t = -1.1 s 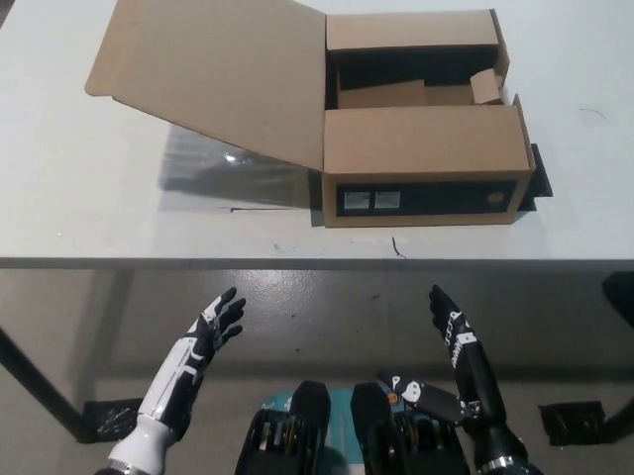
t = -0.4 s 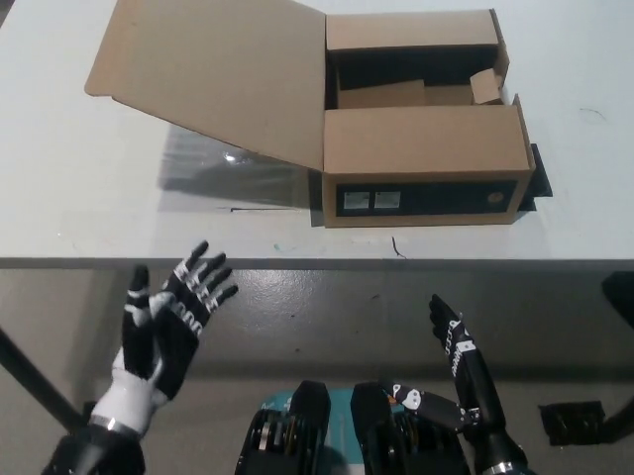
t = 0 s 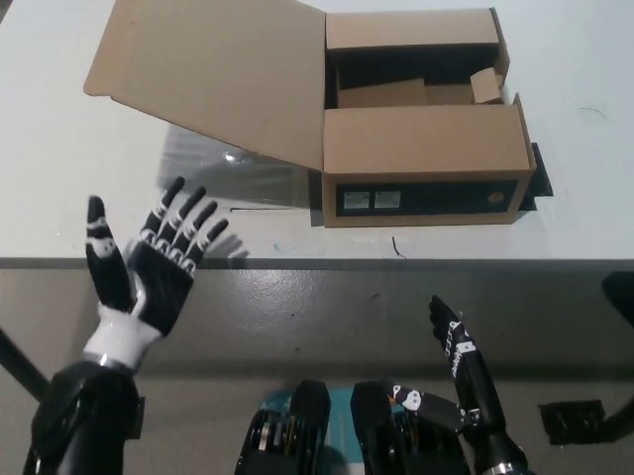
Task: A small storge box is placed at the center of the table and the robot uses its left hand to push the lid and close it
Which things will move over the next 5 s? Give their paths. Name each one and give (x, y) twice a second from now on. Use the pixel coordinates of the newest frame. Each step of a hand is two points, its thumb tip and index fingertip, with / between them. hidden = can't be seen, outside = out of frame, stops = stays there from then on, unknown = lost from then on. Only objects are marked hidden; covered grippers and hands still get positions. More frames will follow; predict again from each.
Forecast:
brown cardboard box lid: (218, 71) (218, 71) (217, 69) (255, 59) (342, 67) (436, 87) (435, 84) stops
left robot hand: (95, 198)/(180, 178) (57, 152)/(162, 123) (89, 114)/(185, 99) (122, 47)/(216, 46) (225, 23)/(303, 41) (358, 29)/(409, 67) (349, 41)/(403, 68) (285, 60)/(367, 59) (222, 228)/(288, 201) (224, 310)/(263, 290) (228, 321)/(266, 302)
right robot hand: (381, 383)/(435, 297) (381, 380)/(437, 293) (379, 377)/(435, 289) (378, 376)/(435, 287) (376, 376)/(431, 286) (372, 375)/(426, 284) (372, 376)/(423, 283) (374, 385)/(426, 291) (379, 381)/(431, 287) (390, 384)/(444, 290) (399, 392)/(458, 300)

